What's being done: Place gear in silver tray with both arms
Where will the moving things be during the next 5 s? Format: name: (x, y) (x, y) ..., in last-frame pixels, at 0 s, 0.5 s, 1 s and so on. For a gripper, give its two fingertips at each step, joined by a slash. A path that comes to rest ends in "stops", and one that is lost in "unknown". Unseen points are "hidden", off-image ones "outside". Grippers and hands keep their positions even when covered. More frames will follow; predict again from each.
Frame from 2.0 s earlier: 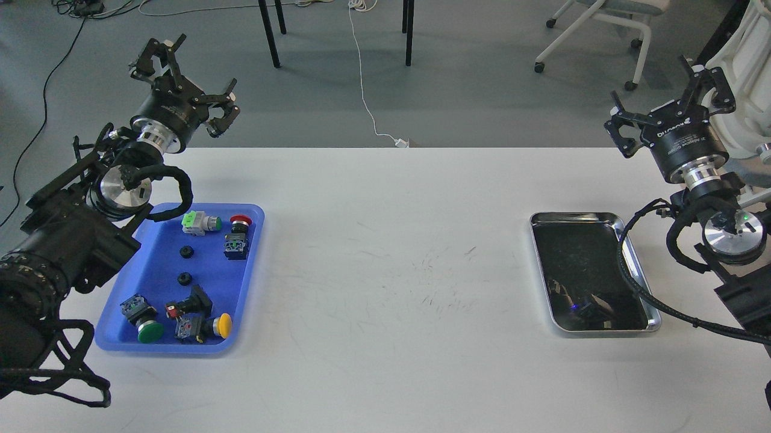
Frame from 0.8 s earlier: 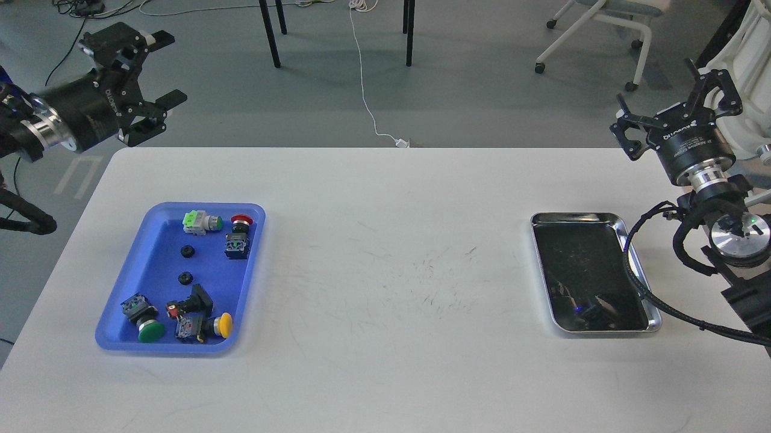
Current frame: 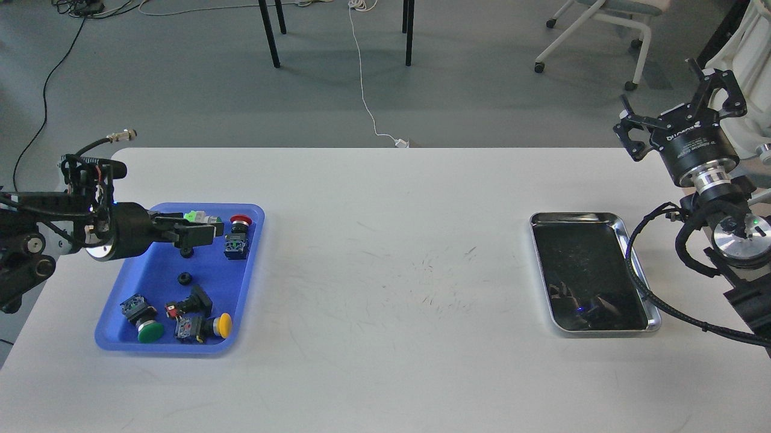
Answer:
small black gear 1: (187, 251) hidden hidden hidden (187, 251) (187, 251) (187, 239) (187, 199) (290, 185) (412, 241) (423, 267)
robot's left gripper: (220, 225)/(183, 219) (208, 246)/(178, 232) (201, 249)/(174, 237) (204, 254)/(184, 245) (198, 252)/(184, 245) (197, 260)/(177, 251) (189, 257)/(181, 253) (174, 223)/(165, 220) (298, 179)/(292, 174) (425, 247)/(420, 240) (433, 269)/(428, 260)
robot's right gripper: (689, 62)/(626, 94) (689, 62)/(625, 94) (688, 62)/(625, 94) (688, 64)/(625, 96) (688, 66)/(625, 98) (689, 66)/(625, 98) (688, 65)/(625, 98) (697, 59)/(632, 92) (728, 39)/(658, 76) (727, 22)/(655, 62) (725, 22)/(654, 63)

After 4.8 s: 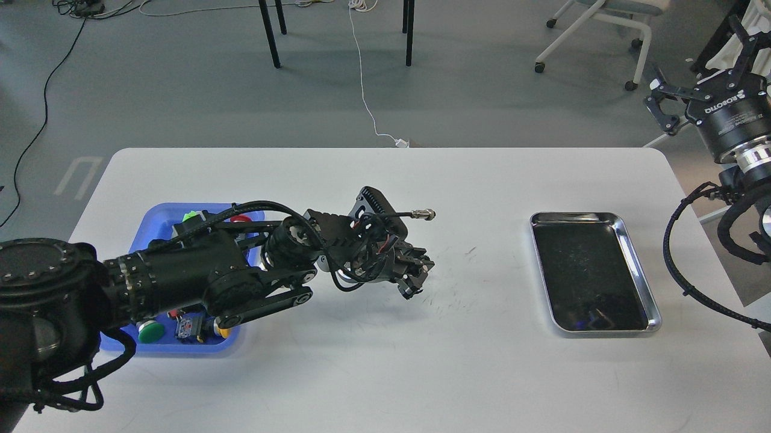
small black gear 1: (423, 265) (424, 274) (424, 280) (424, 280) (424, 280) (424, 280) hidden (424, 280) (424, 280) (433, 273) (477, 237)
robot's left gripper: (430, 264)/(425, 257) (433, 279)/(426, 268) (438, 289)/(420, 261) (409, 154)/(379, 165) (236, 49)/(270, 98) (180, 57)/(231, 94) (190, 57)/(240, 95) (189, 57)/(239, 95) (188, 59)/(238, 97) (187, 62)/(236, 100) (180, 61)/(230, 99)
robot's right gripper: (730, 20)/(657, 61) (719, 23)/(649, 65) (718, 25)/(648, 67) outside/(663, 24) outside/(508, 57) (385, 206)/(423, 196) (402, 285)/(422, 258) (411, 285)/(426, 264) (416, 290)/(427, 273) (426, 284)/(430, 278) (434, 241)/(438, 235)

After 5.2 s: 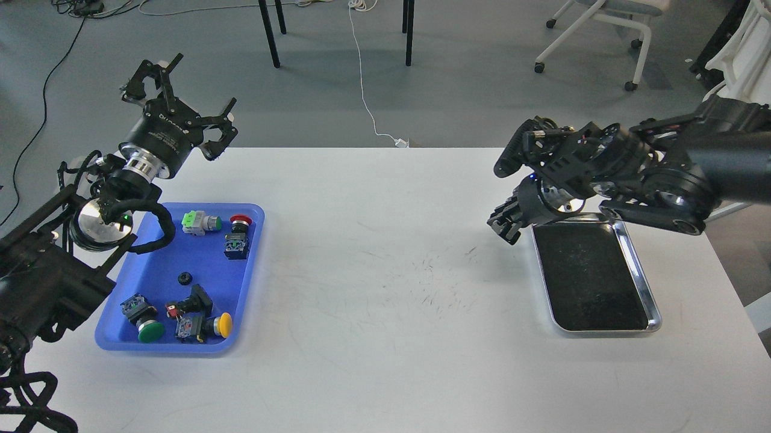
small black gear 1: (496, 221) (596, 270) (599, 295) stops
small black gear 2: (184, 278) (184, 278) (184, 278) (184, 278) (184, 278) (184, 278) hidden hidden hidden (185, 277) (196, 264)
robot's left gripper: (180, 61)/(229, 100) (185, 62)/(233, 101) (186, 63)/(235, 102) (209, 65)/(246, 113) (240, 150)/(229, 188) (224, 226)/(186, 225) (201, 270)/(167, 255) (203, 269)/(176, 258) (191, 276)/(168, 268) (188, 278)/(172, 272) (195, 270)/(187, 267)
robot's right gripper: (496, 224)/(499, 218) (598, 276)/(604, 270) (591, 300)/(611, 279) (529, 188)/(566, 172) (455, 95)/(472, 127) (520, 78)/(483, 125) (529, 97)/(483, 140) (527, 97)/(481, 141) (526, 97)/(480, 141) (526, 97)/(481, 141) (527, 91)/(480, 135)

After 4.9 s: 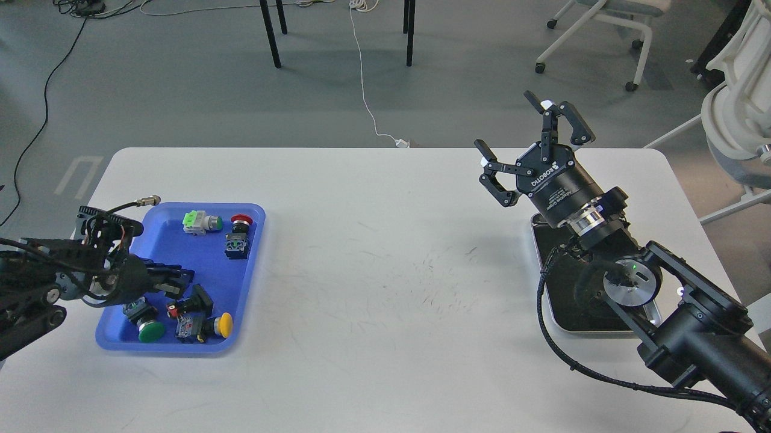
small black gear 2: (186, 275) (249, 210) (374, 241) (434, 289) (439, 300) (438, 300) (437, 300) (437, 300) (437, 300) hidden (437, 300)
robot's left gripper: (191, 275)/(182, 272) (222, 199)/(215, 196) (390, 233)/(384, 228) (445, 292)/(439, 285) (451, 303)/(441, 291) (454, 273)/(424, 250) (387, 118)/(374, 160) (227, 42)/(272, 85) (194, 47)/(244, 87) (180, 52)/(231, 91) (179, 52)/(229, 92)
robot's right gripper: (526, 94)/(480, 138) (554, 62)/(505, 110) (650, 5)/(586, 56) outside/(555, 29) (608, 7)/(552, 60) (615, 31)/(561, 81) (603, 8)/(563, 67) (448, 105)/(471, 135) (406, 251)/(436, 230) (419, 305)/(435, 276) (424, 306)/(439, 277)

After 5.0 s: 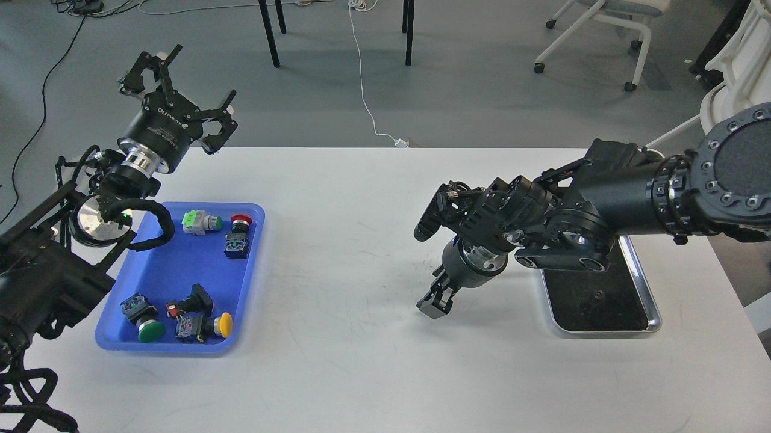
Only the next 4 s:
small black gear 2: (437, 300) (436, 298) (434, 296) (497, 246) (581, 255) (596, 268) stops
robot's left gripper: (179, 52)/(229, 92) (178, 55)/(228, 95) (175, 57)/(226, 96) (165, 55)/(216, 94) (162, 55)/(213, 95) (171, 53)/(221, 94) (173, 40)/(223, 82) (181, 31)/(233, 73) (208, 39)/(258, 78)
robot's right gripper: (424, 306)/(439, 278) (428, 315)/(441, 292) (430, 306)/(436, 296) (476, 255)/(481, 244) (583, 256)/(590, 244) (592, 272)/(615, 237) (514, 104)/(551, 109) outside/(551, 13) outside/(543, 38)

